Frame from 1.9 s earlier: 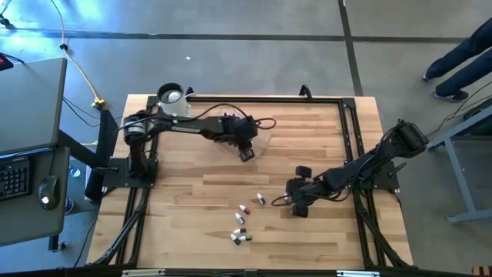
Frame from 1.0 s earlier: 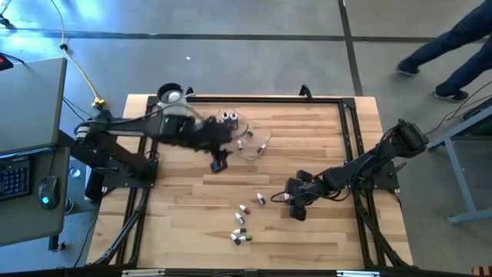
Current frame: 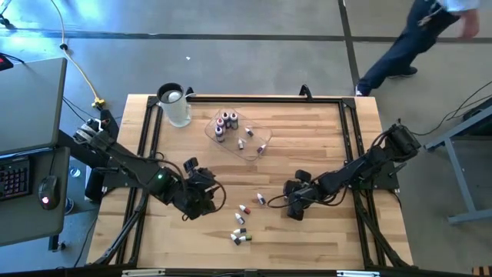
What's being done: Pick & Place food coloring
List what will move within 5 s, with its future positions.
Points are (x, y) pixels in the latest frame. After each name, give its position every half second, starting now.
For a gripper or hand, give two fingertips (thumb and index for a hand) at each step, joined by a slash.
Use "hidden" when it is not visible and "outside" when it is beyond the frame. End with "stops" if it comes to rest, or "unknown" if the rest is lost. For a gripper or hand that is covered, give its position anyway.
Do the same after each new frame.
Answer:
dark red food coloring bottle: (290, 198) (266, 166) (246, 141) hidden hidden hidden (250, 144) stops
hand on the left: (462, 33)/(464, 40) (425, 54)/(428, 62) (398, 86)/(403, 95) (428, 177)/(434, 188) outside outside outside outside outside outside outside
robot's left gripper: (216, 176)/(220, 186) (217, 173)/(221, 183) (218, 176)/(222, 186) (218, 177)/(222, 187) (219, 179)/(223, 189) (237, 202)/(236, 213) (250, 207)/(247, 216) (250, 204)/(248, 212) stops
robot's right gripper: (287, 199)/(288, 194) (259, 183)/(260, 179) (239, 139)/(240, 136) (245, 140)/(246, 136) (246, 141)/(248, 134) (256, 151)/(257, 143) (288, 165)/(288, 157) (286, 172)/(287, 165) (282, 174)/(283, 167) stops

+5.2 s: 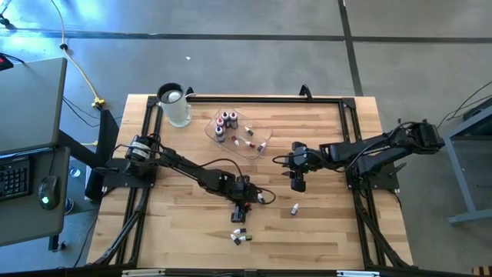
robot's left gripper: (252, 200)/(251, 209) (252, 200)/(251, 209) (251, 204)/(251, 208) (252, 200)/(252, 204) (246, 198)/(249, 205) (241, 202)/(245, 209) (241, 205)/(245, 212) (243, 205)/(244, 210) (243, 207)/(244, 211) (246, 204)/(246, 211) (248, 200)/(249, 209)

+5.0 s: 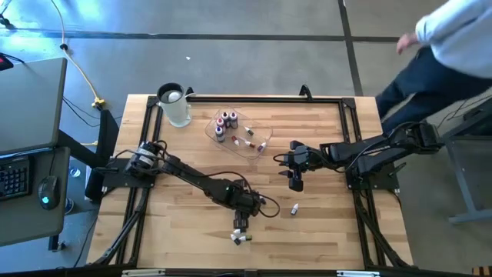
hand on the left: (404, 46)/(398, 53) (414, 19)/(404, 27) outside outside outside outside outside outside outside outside outside
robot's left gripper: (248, 200)/(249, 209) (248, 199)/(248, 202) (235, 153)/(235, 156) (243, 128)/(244, 131) (240, 134)/(241, 138) (238, 136)/(241, 142) (223, 157)/(224, 167) (222, 205)/(218, 215) stops
robot's right gripper: (279, 173)/(279, 165) (279, 173)/(279, 165) (275, 171)/(275, 164) (272, 171)/(272, 163) (271, 166)/(272, 158) (271, 160)/(273, 152) (267, 176)/(268, 169) (273, 211)/(271, 204) (296, 214)/(293, 207) (295, 214)/(290, 209) (278, 210)/(277, 206)

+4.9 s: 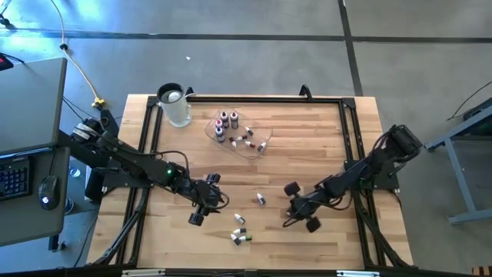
robot's right gripper: (289, 215)/(287, 212) (245, 147)/(246, 143) (247, 146)/(247, 143) (243, 145)/(243, 139) (258, 169)/(260, 161) (259, 197)/(262, 191) (262, 202)/(264, 196) (264, 197)/(265, 194) (255, 133)/(256, 130) (249, 134)/(250, 130) (246, 132)/(247, 126)

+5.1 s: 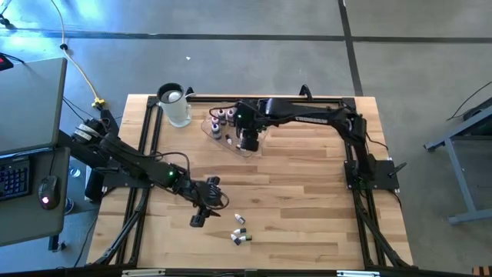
blue food coloring bottle: (240, 219) (240, 219) (240, 219) (239, 216) (238, 210) (235, 192) hidden hidden hidden hidden hidden
robot's left gripper: (224, 207)/(221, 216) (226, 204)/(224, 213) (240, 215)/(236, 223) (244, 214)/(241, 221) (244, 208)/(243, 211) (238, 158)/(238, 163) (241, 133)/(241, 137) (235, 132)/(237, 135) (237, 133)/(239, 136) (234, 130)/(237, 137) (229, 145)/(230, 155)
robot's right gripper: (247, 134)/(248, 127) (273, 150)/(274, 143) (272, 185)/(273, 180) stops

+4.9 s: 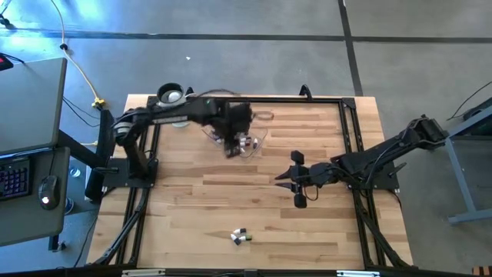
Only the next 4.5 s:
small dark food coloring bottle: (240, 231) (240, 231) (240, 231) (240, 231) (240, 231) (239, 229) (238, 219) (238, 170) (245, 135) (247, 132)
robot's left gripper: (233, 136)/(236, 145) (217, 200)/(215, 210) (222, 212)/(219, 223) (221, 214)/(218, 225) (221, 214)/(218, 225) (221, 214)/(218, 225) (221, 214)/(218, 225) (221, 214)/(217, 225) (224, 211)/(220, 221) (223, 210)/(220, 221)
robot's right gripper: (275, 184)/(275, 180) (261, 195)/(260, 190) (246, 228)/(242, 219) (242, 232)/(239, 224) (245, 233)/(242, 225) (241, 231)/(238, 224) (241, 226)/(239, 223) (240, 171)/(240, 167) (248, 132)/(249, 129) (249, 134)/(250, 128)

